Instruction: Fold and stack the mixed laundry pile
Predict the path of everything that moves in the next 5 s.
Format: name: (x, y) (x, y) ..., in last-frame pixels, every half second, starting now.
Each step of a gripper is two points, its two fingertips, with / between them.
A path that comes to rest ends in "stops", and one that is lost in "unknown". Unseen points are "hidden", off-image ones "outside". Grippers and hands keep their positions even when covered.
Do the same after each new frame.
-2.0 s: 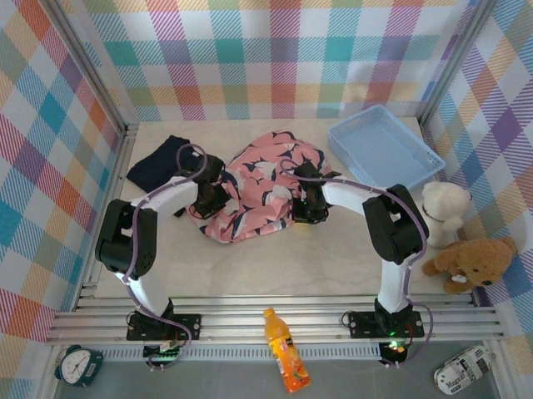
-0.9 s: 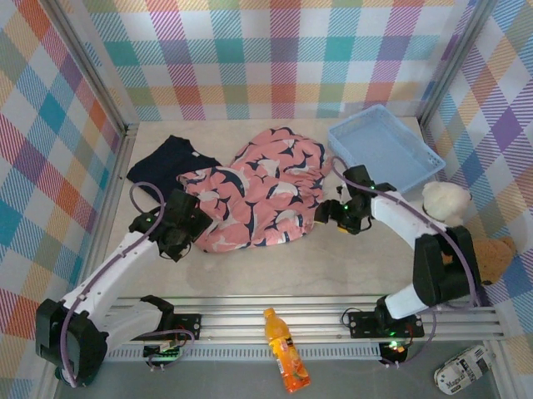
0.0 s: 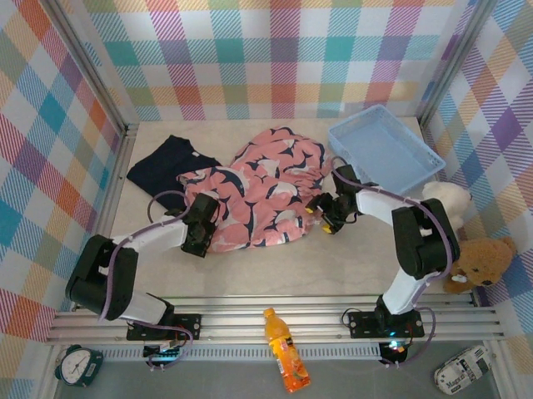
pink shark-print shorts: (258, 191) (261, 174) (263, 156) (265, 152) (268, 204) (269, 214) (272, 206) stops
robot's left gripper: (201, 249)/(207, 235) (207, 239)/(207, 239) (200, 99)/(200, 99) (193, 173)/(194, 172) (202, 237)/(227, 217) (234, 227)/(240, 224) (254, 230)/(274, 219) (222, 235)/(245, 220) (205, 279)/(225, 263) (208, 282)/(216, 274) (209, 261)/(209, 260)
robot's right gripper: (308, 212)/(322, 226) (319, 222)/(319, 222) (331, 99)/(333, 101) (340, 158)/(344, 160) (340, 217)/(352, 225) (327, 205)/(337, 212) (316, 167)/(327, 173) (328, 181)/(348, 189) (328, 229)/(347, 240) (337, 233)/(341, 236) (342, 244)/(343, 244)

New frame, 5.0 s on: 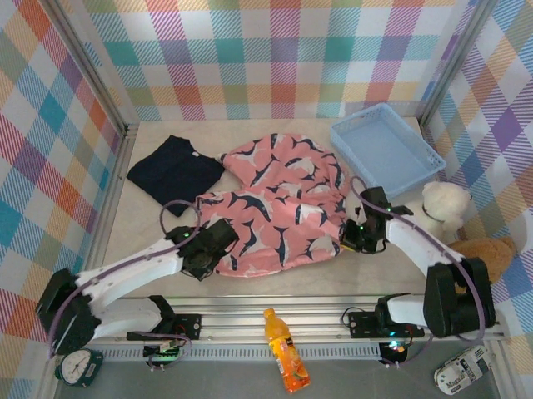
pink shark-print shorts: (276, 204) (279, 186) (284, 174) (288, 172) (287, 175) (290, 198) (291, 213) (295, 213) (308, 216) (296, 213) (285, 210)
robot's left gripper: (208, 260)/(209, 260) (217, 189)/(217, 188) (250, 121)/(266, 107) (233, 156)/(259, 142) (215, 255)/(242, 240) (214, 246)/(239, 227) (242, 196)/(260, 184) (253, 200)/(267, 192) (274, 174)/(294, 166) (251, 188)/(280, 179) (232, 228)/(260, 215)
robot's right gripper: (342, 244)/(343, 245) (337, 232)/(338, 233) (362, 159)/(373, 177) (335, 169)/(349, 180) (311, 184)/(323, 189) (294, 235)/(316, 240) (319, 254)/(330, 257) (315, 254)/(320, 255) (307, 267)/(316, 268) (323, 240)/(341, 244) (291, 254)/(305, 257)

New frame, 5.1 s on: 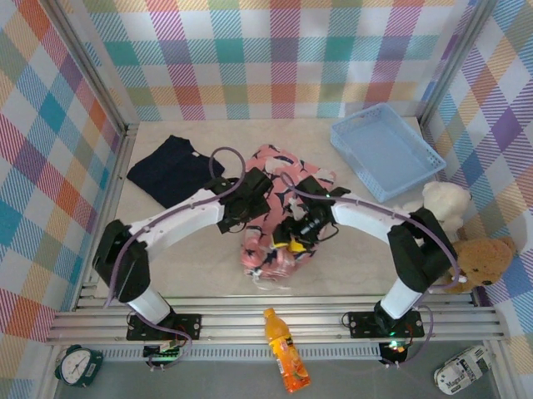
pink shark-print shorts: (282, 209) (278, 208) (274, 213) (271, 211) (269, 210) (268, 211) (266, 212) (262, 209) (260, 207) stops
robot's left gripper: (229, 221)/(257, 208) (242, 232)/(257, 222) (238, 255)/(250, 249) (235, 253)/(248, 249) (231, 251)/(244, 248) (225, 235)/(253, 229) (228, 259)/(252, 250) (221, 264)/(240, 257) (217, 257)/(237, 252) (216, 256)/(236, 252) (218, 248)/(241, 244)
robot's right gripper: (276, 245)/(289, 248) (314, 198)/(329, 205) (319, 183)/(331, 189) (320, 185)/(321, 185) (328, 166)/(328, 166) (326, 182)/(338, 188) (317, 224)/(326, 229) (303, 213)/(309, 217) (290, 208)/(297, 212) (301, 201)/(301, 202) (312, 193)/(323, 196)

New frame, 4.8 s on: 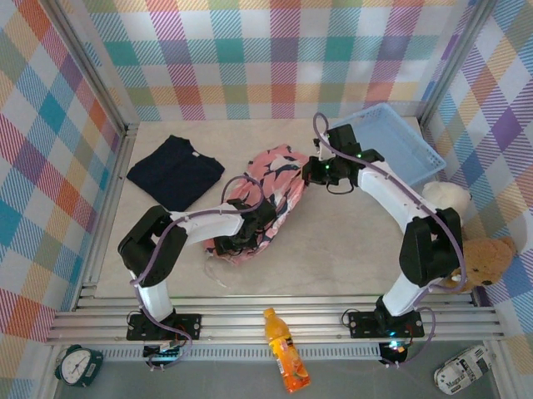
pink shark-print shorts: (259, 204) (259, 203) (259, 202) (261, 202) (268, 204) (270, 211) (266, 220) (274, 216) (273, 217) (281, 212) (285, 210)
robot's left gripper: (222, 248)/(241, 244) (208, 245)/(233, 242) (249, 201)/(279, 210) (279, 202)/(304, 210) (289, 206)/(290, 206) (290, 191)/(291, 191) (276, 215)/(280, 215) (258, 225)/(288, 220) (221, 254)/(246, 241) (212, 203)/(239, 194) (203, 232)/(224, 220)
robot's right gripper: (304, 175)/(305, 175) (319, 209)/(331, 212) (326, 184)/(348, 197) (345, 189)/(365, 207) (334, 211)/(343, 219) (300, 204)/(309, 215) (333, 147)/(336, 160) (317, 169)/(326, 178) (304, 203)/(313, 208) (305, 210)/(326, 223) (315, 202)/(338, 215)

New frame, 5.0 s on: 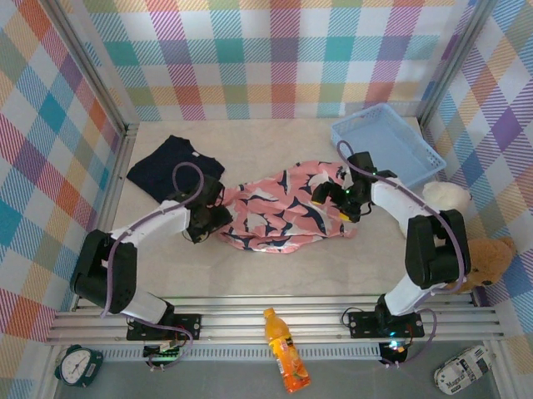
pink shark-print shorts: (285, 210) (285, 210) (288, 209) (278, 205) (274, 201) (286, 199) (288, 199) (289, 199) (290, 198) (293, 197) (285, 191)
robot's left gripper: (203, 233)/(224, 221) (211, 231)/(225, 223) (220, 213)/(222, 213) (216, 186)/(219, 186) (253, 172)/(256, 172) (294, 185)/(324, 196) (266, 214)/(267, 214) (274, 238)/(274, 238) (238, 191)/(262, 181) (256, 205)/(277, 195) (271, 199)/(271, 199)
robot's right gripper: (315, 202)/(338, 215) (314, 208)/(333, 216) (275, 211)/(287, 213) (252, 217)/(253, 217) (298, 187)/(306, 193) (339, 200)/(347, 207) (293, 186)/(296, 188) (289, 190)/(293, 193) (305, 167)/(323, 177) (309, 187)/(330, 195) (306, 194)/(310, 196)

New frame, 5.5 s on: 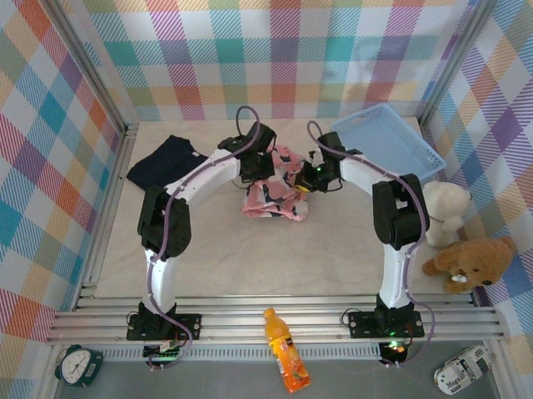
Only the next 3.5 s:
pink shark-print shorts: (276, 183) (217, 173) (177, 160) (181, 163) stops
robot's left gripper: (262, 174)/(263, 174) (206, 160)/(207, 160) (168, 145)/(171, 144) (142, 159)/(165, 144) (183, 161)/(196, 150) (173, 167)/(196, 154) (163, 208)/(190, 200) (162, 205)/(189, 199)
robot's right gripper: (295, 186)/(296, 187) (241, 176)/(242, 176) (203, 165)/(204, 166) (212, 167)/(233, 178) (272, 163)/(299, 169) (340, 183)/(369, 186) (346, 190)/(374, 190) (352, 192)/(379, 192)

